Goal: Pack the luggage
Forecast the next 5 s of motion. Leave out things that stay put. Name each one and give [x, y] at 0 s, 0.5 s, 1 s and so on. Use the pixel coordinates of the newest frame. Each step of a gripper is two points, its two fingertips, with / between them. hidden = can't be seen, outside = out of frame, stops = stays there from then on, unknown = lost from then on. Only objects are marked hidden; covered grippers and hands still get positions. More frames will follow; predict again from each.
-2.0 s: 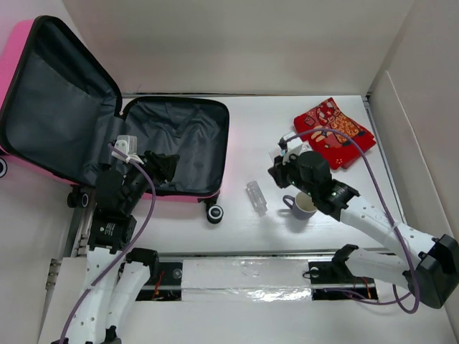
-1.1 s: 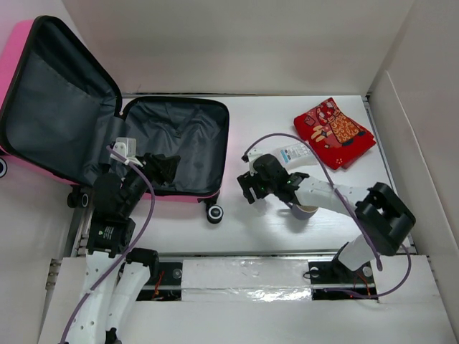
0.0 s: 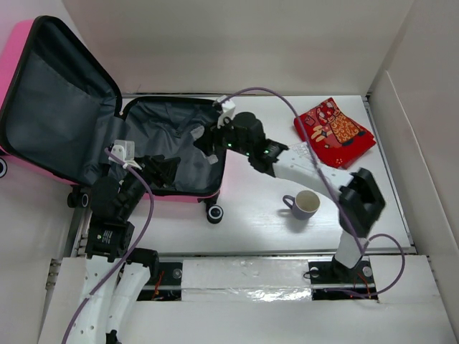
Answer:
clear plastic bottle: [204, 145] [196, 178] stops
white plastic packet: [293, 158] [293, 158] [293, 158] [293, 158] [288, 154] [284, 153] [187, 149] [174, 154] stops
purple mug: [303, 205] [303, 205] [303, 205] [303, 205] [303, 205] [303, 205] [303, 205] [303, 205] [303, 205] [300, 201] [281, 181]
robot's right gripper: [195, 142]/[204, 137] [179, 165]/[193, 158] [260, 122]/[265, 122] [292, 153]/[305, 155] [279, 155]/[298, 156] [278, 155]/[279, 155] [199, 137]/[218, 126] [286, 175]/[293, 174] [293, 193]/[306, 193] [292, 189]/[292, 189] [285, 184]/[285, 184]

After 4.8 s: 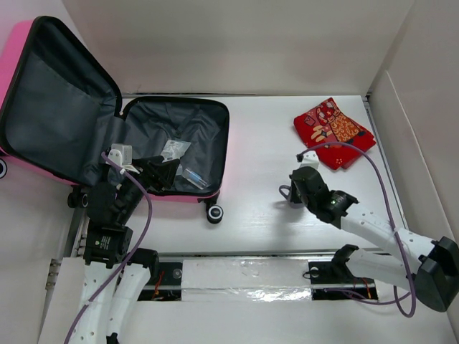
purple mug: [298, 193] [248, 156] [210, 156] [207, 143] [207, 139] [207, 135] stops
red patterned folded cloth: [334, 133] [334, 133] [334, 133] [334, 133] [334, 133] [334, 133] [327, 137] [305, 147] [284, 156] [284, 157] [284, 159]
robot's left gripper: [164, 155]/[179, 158] [164, 155]/[179, 158] [163, 155]/[178, 158] [163, 155]/[178, 158] [163, 155]/[178, 158] [163, 155]/[178, 158] [163, 156]/[178, 160] [168, 156]/[182, 159] [192, 153]/[194, 153] [244, 141]/[245, 141] [255, 157]/[277, 159]
robot's right gripper: [293, 187]/[293, 187] [246, 151]/[246, 151] [185, 142]/[185, 142] [196, 136]/[203, 132] [231, 105]/[231, 105] [311, 134]/[326, 137] [319, 141]/[322, 141] [274, 157]/[280, 158] [300, 127]/[311, 131] [298, 146]/[311, 154] [307, 153]/[318, 163]

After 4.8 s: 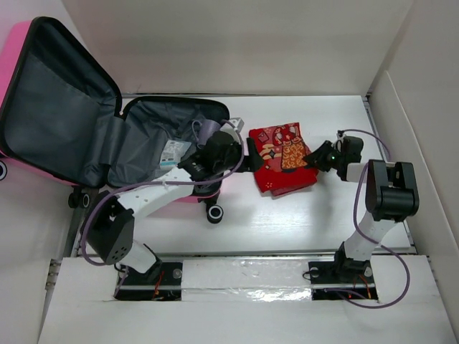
red patterned folded cloth: [283, 159] [286, 160] [289, 160] [292, 162] [270, 146] [208, 134] [167, 153] [164, 154] stops
pink suitcase: [112, 122] [112, 122] [112, 122] [112, 122] [112, 122] [112, 122] [112, 122] [112, 122] [112, 122] [112, 123] [121, 120]
robot's left gripper: [246, 160]/[264, 161] [252, 157]/[276, 158] [251, 155]/[273, 154] [275, 150]/[277, 150] [271, 139]/[275, 139] [178, 120]/[182, 118] [136, 155]/[146, 145] [95, 144]/[97, 142] [48, 196]/[59, 172] [42, 182]/[49, 170] [80, 155]/[82, 153]
robot's right gripper: [305, 158]/[307, 160] [313, 142]/[327, 150] [296, 137]/[313, 137] [281, 147]/[299, 142] [297, 142]/[318, 137] [290, 148]/[309, 145] [288, 152]/[302, 148] [290, 153]/[290, 153] [284, 154]/[295, 148] [274, 159]/[285, 152] [275, 159]/[286, 152]

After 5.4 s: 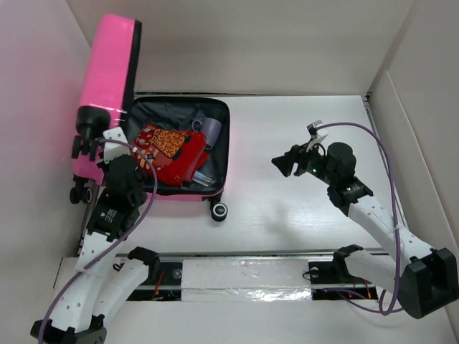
pink suitcase: [148, 122] [159, 134] [170, 141] [170, 141] [172, 141] [186, 141] [239, 142] [239, 142] [235, 143] [224, 149] [224, 149]
robot's left gripper: [114, 159]/[118, 157] [205, 171]/[216, 182] [214, 144]/[220, 161] [116, 113]/[126, 103] [83, 138]/[92, 126] [115, 154]/[120, 146] [171, 168]/[178, 161] [174, 176]/[181, 170] [183, 183]/[191, 180] [209, 214]/[220, 214] [198, 187]/[213, 186]
robot's right gripper: [272, 159]/[284, 153] [273, 158]/[285, 154] [280, 155]/[280, 155] [277, 157]/[277, 157] [276, 157]/[276, 157] [282, 153]/[285, 153] [305, 145]/[321, 147] [312, 126]/[326, 130] [281, 120]/[294, 121] [260, 101]/[279, 99] [315, 93]/[317, 93]

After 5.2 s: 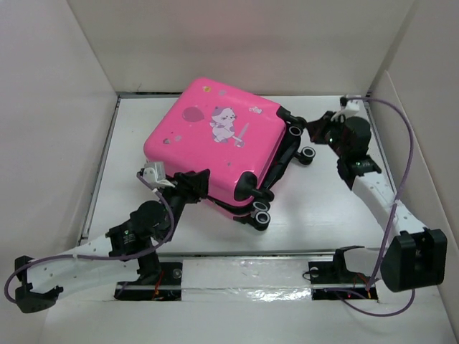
pink suitcase: [224, 149] [224, 149] [224, 149] [228, 152] [237, 153] [242, 152] [253, 148] [256, 148] [254, 146] [247, 141] [236, 138]
robot's left gripper: [195, 171]/[209, 169] [170, 95]/[189, 84] [139, 118]/[151, 105] [160, 132]/[169, 119] [165, 146]/[173, 133] [167, 169]/[176, 158] [182, 168]/[194, 159] [172, 144]/[184, 133] [162, 102]/[172, 88] [161, 133]/[169, 120] [145, 110]/[153, 98]
robot's right gripper: [306, 123]/[306, 123] [300, 153]/[300, 153] [302, 158]/[302, 158] [296, 160]/[296, 160] [289, 139]/[290, 139] [269, 110]/[283, 107] [301, 100]/[301, 100] [338, 167]/[338, 167] [326, 166]/[326, 166] [314, 142]/[314, 142] [303, 127]/[312, 130]

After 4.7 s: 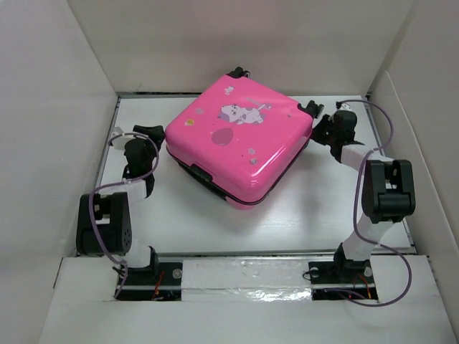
pink suitcase: [241, 138] [233, 138] [230, 138] [230, 138] [230, 138] [230, 138] [241, 135] [260, 130] [259, 139] [258, 143] [258, 143]
robot's left gripper: [154, 140]/[161, 126] [147, 108]/[150, 106] [170, 172]/[171, 171] [181, 192]/[188, 187] [193, 196]/[199, 194] [214, 197]/[222, 197] [232, 196]/[241, 197] [241, 196]/[252, 197] [182, 154]/[196, 147] [174, 111]/[184, 98] [182, 111]/[192, 100]
robot's right gripper: [308, 132]/[309, 132] [306, 132]/[311, 134] [275, 191]/[276, 190] [257, 202]/[266, 196] [253, 192]/[260, 187] [255, 189]/[255, 189] [261, 204]/[261, 204] [246, 201]/[246, 201] [245, 214]/[245, 214] [237, 232]/[249, 220] [289, 195]/[289, 195]

